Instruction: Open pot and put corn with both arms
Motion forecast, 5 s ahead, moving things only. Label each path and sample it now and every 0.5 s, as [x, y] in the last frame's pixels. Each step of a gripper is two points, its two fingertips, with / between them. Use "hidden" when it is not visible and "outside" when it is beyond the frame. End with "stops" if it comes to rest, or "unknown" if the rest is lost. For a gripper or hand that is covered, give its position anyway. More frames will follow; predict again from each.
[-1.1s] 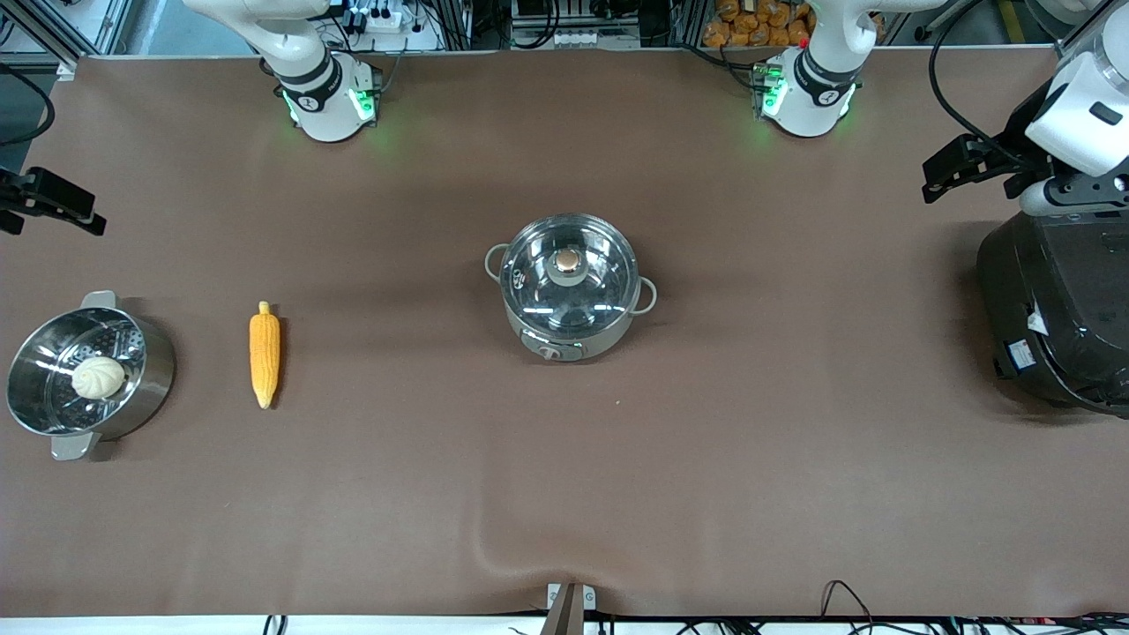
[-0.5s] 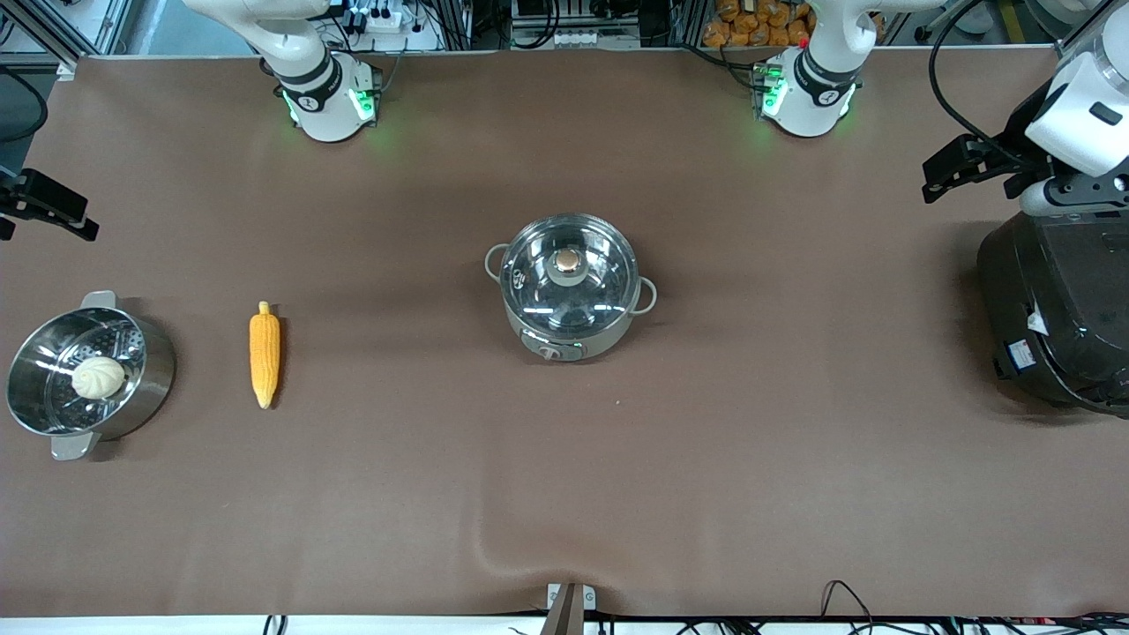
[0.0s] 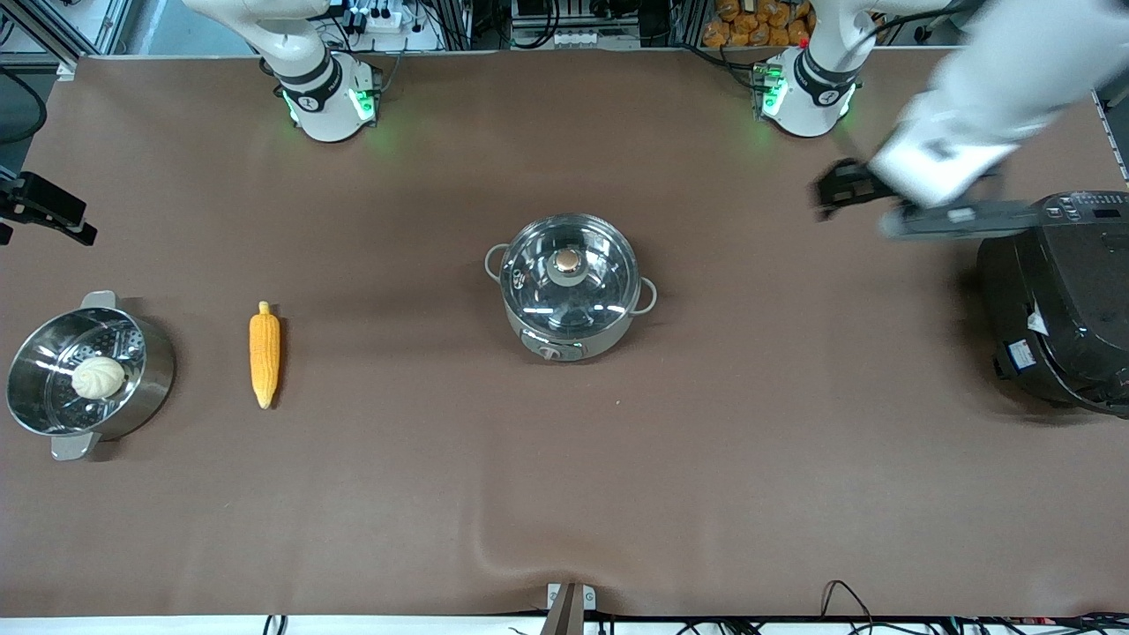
yellow corn cob: [265, 355] [265, 355] [265, 355] [265, 355] [265, 355] [265, 355] [283, 349] [306, 341] [360, 326] [500, 288] [568, 271]
glass pot lid with knob: [568, 273] [568, 273] [568, 273] [568, 273] [568, 273] [568, 273] [604, 272] [649, 271] [713, 278] [811, 314] [833, 336]
robot's left gripper: [823, 216]/[895, 213] [610, 270]/[669, 260] [540, 277]/[593, 262] [544, 275]/[595, 261] [545, 271]/[595, 258] [551, 272]/[590, 261] [555, 270]/[581, 263] [568, 261]/[596, 253] [697, 269]/[730, 262] [822, 313]/[854, 309] [830, 336]/[858, 334]
robot's right gripper: [13, 238]/[91, 238] [49, 289]/[121, 290] [151, 343]/[209, 343] [233, 346]/[282, 341] [232, 347]/[278, 341] [252, 356]/[282, 351] [244, 344]/[259, 341] [283, 350]/[283, 350] [373, 332]/[373, 332] [523, 292]/[523, 292] [555, 269]/[583, 271]

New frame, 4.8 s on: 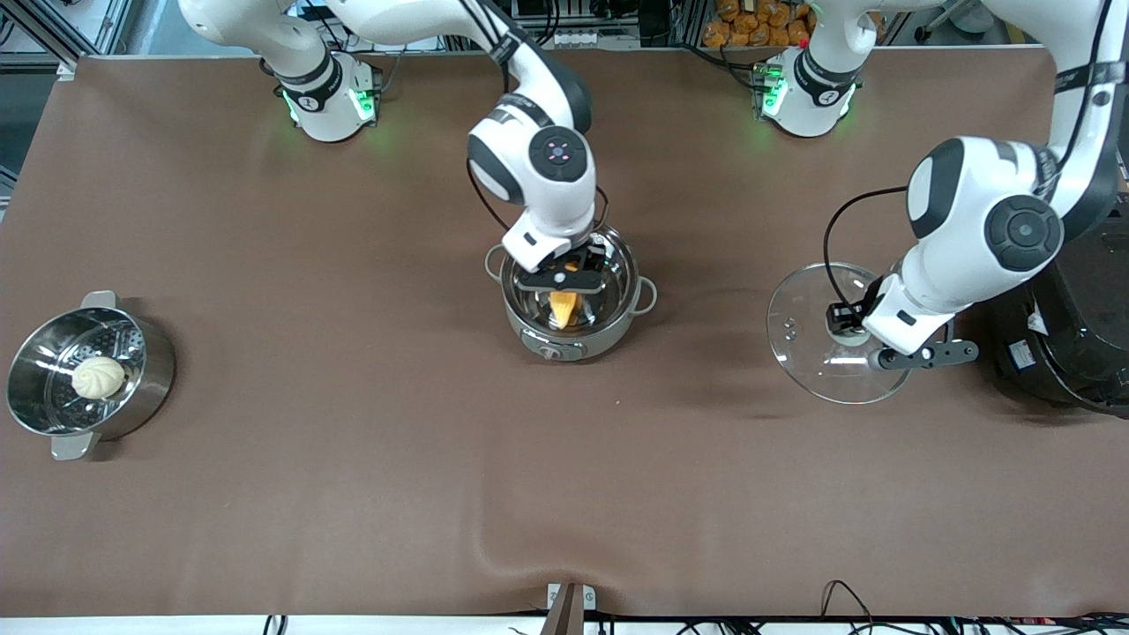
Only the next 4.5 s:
robot's left gripper: [836, 330]/[865, 326] [817, 338]/[842, 336] [809, 342]/[833, 339] [820, 342]/[854, 338] [861, 351]/[918, 346] [913, 311]/[984, 304] [929, 248]/[1008, 242] [934, 240]/[1009, 234] stops
robot's right gripper: [559, 272]/[572, 273] [541, 274]/[591, 280] [450, 307]/[505, 317] [262, 310]/[323, 321] [113, 269]/[180, 277] [64, 247]/[138, 253] [58, 243]/[132, 248] [52, 231]/[127, 236] stops

